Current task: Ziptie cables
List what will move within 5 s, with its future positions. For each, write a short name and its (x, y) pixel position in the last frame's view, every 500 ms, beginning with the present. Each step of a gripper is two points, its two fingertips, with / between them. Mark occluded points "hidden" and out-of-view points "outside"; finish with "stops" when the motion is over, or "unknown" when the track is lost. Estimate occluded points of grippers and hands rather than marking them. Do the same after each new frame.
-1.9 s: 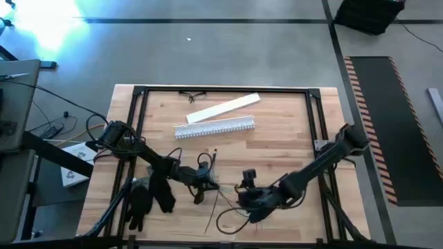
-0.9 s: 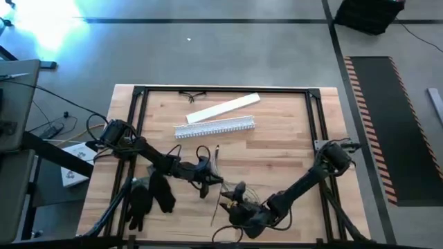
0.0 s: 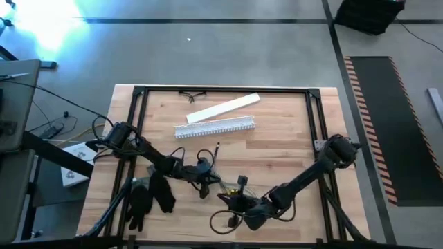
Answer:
black zip tie: (226, 194) (226, 196) (224, 195) (223, 195) (222, 195) (221, 195) (220, 200) (220, 202) (219, 192) stops
right gripper: (217, 194)/(218, 196) (230, 194)/(230, 198) (222, 187)/(222, 190) (221, 189)/(221, 192) (220, 192)/(220, 195) (219, 194)/(219, 198) (220, 193)/(220, 196) (220, 191)/(220, 193) (218, 185)/(218, 189) (222, 193)/(222, 196) (233, 190)/(232, 200)

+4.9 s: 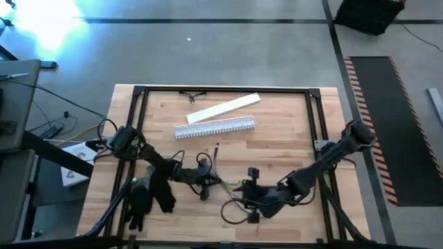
multicolored cable bundle: (233, 191) (233, 191) (233, 191) (230, 192) (228, 193) (226, 194) stops
black zip tie: (223, 191) (219, 204) (219, 207) (209, 207) (200, 207) (192, 207) (193, 209) (195, 210) (200, 206) (205, 203) (205, 196)
left gripper: (221, 180)/(221, 182) (222, 183)/(221, 185) (222, 183)/(221, 185) (217, 182)/(216, 187) (211, 182)/(210, 190) (207, 182)/(205, 192) (205, 184)/(202, 194) (205, 186)/(200, 196) (207, 187)/(204, 195) (209, 188)/(207, 194) (208, 187)/(207, 191)
right gripper: (233, 190)/(233, 200) (233, 190)/(230, 201) (223, 190)/(217, 199) (223, 193)/(219, 199) (223, 196)/(221, 200) (221, 198)/(221, 201) (216, 191)/(215, 197) (212, 185)/(210, 194) (210, 184)/(209, 193) (209, 184)/(209, 192) (207, 183)/(207, 191)

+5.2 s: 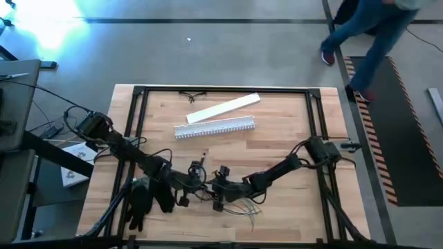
black zip tie: (204, 193) (204, 192) (202, 192) (201, 192) (199, 194) (198, 194) stops
left gripper: (207, 187)/(206, 190) (206, 187)/(206, 189) (205, 187)/(204, 190) (204, 190)/(203, 192) (199, 194)/(199, 196) (198, 195)/(197, 197) (196, 195)/(196, 198) (196, 194)/(195, 199) (193, 193)/(192, 200) (189, 192)/(187, 201) (197, 190)/(197, 197)
right gripper: (206, 183)/(206, 191) (204, 185)/(204, 190) (202, 186)/(203, 190) (201, 186)/(202, 190) (201, 187)/(201, 192) (201, 187)/(201, 193) (200, 186)/(201, 194) (199, 188)/(199, 193) stops

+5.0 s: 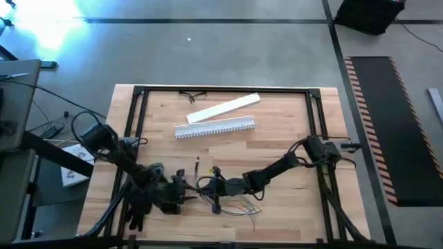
black zip tie: (195, 195) (195, 196) (194, 197) (190, 206) (188, 215) (188, 213) (189, 214) (189, 214) (192, 212) (197, 206) (202, 201)
left gripper: (197, 190)/(197, 197) (199, 190)/(200, 197) (202, 192)/(202, 194) (201, 191)/(201, 193) (201, 188)/(201, 190) (205, 189)/(204, 191) (207, 190)/(206, 192) (209, 191)/(208, 193) stops
right gripper: (197, 190)/(198, 192) (197, 190)/(198, 192) (198, 190)/(199, 192) (199, 192)/(199, 196) (199, 187)/(199, 199) (200, 187)/(200, 196) (208, 186)/(208, 194) (216, 184)/(217, 193) (219, 184)/(219, 193) (213, 187)/(214, 194) (209, 190)/(209, 194)

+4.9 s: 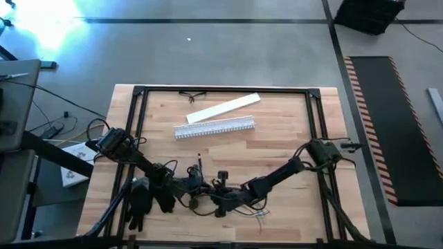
black zip tie: (201, 201) (203, 200) (205, 199) (208, 202) (207, 203) (208, 202) (209, 200) (210, 198) (210, 201) (208, 201) (206, 200)
left gripper: (213, 189)/(212, 192) (210, 190)/(209, 195) (209, 192)/(208, 196) (211, 198)/(210, 200) (211, 199)/(211, 201) (213, 195)/(212, 197) (213, 194)/(213, 196) (213, 192)/(213, 195) (212, 193)/(211, 195) (209, 196)/(209, 198) (209, 196)/(208, 199)
right gripper: (209, 190)/(209, 194) (208, 191)/(208, 194) (207, 192)/(207, 194) (206, 191)/(206, 193) (209, 190)/(209, 192) (213, 198)/(214, 206) (213, 198)/(213, 204) (211, 194)/(211, 198) (209, 196)/(209, 199) stops

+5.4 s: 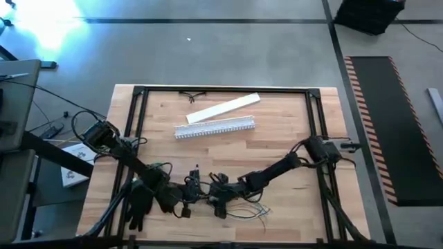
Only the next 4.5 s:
multicolored cable bundle: (225, 202) (225, 202) (223, 199) (223, 196) stops
black zip tie: (205, 199) (204, 201) (200, 206) (195, 207) (192, 211) (199, 212) (201, 210) (202, 207) (204, 216) (194, 216)
black work glove with grey cuff: (163, 189) (163, 189) (163, 189) (161, 190) (159, 191) (156, 193) (167, 183) (177, 174) stops
black work glove with grey cuff: (140, 203) (140, 203) (140, 203) (140, 203) (140, 203) (138, 201) (145, 198) (152, 195) stops
left gripper: (208, 196)/(208, 198) (207, 199)/(206, 201) (199, 213)/(199, 215) (184, 221)/(183, 224) (177, 228)/(176, 230) (165, 228)/(163, 232) (185, 210)/(184, 215) (206, 192)/(205, 198) stops
right gripper: (207, 196)/(206, 202) (206, 198)/(206, 202) (206, 193)/(206, 196) (208, 191)/(208, 194) (210, 187)/(210, 190) (212, 187)/(212, 190) (211, 188)/(211, 191) (210, 189)/(210, 192) (210, 190)/(210, 192) (211, 192)/(210, 196)

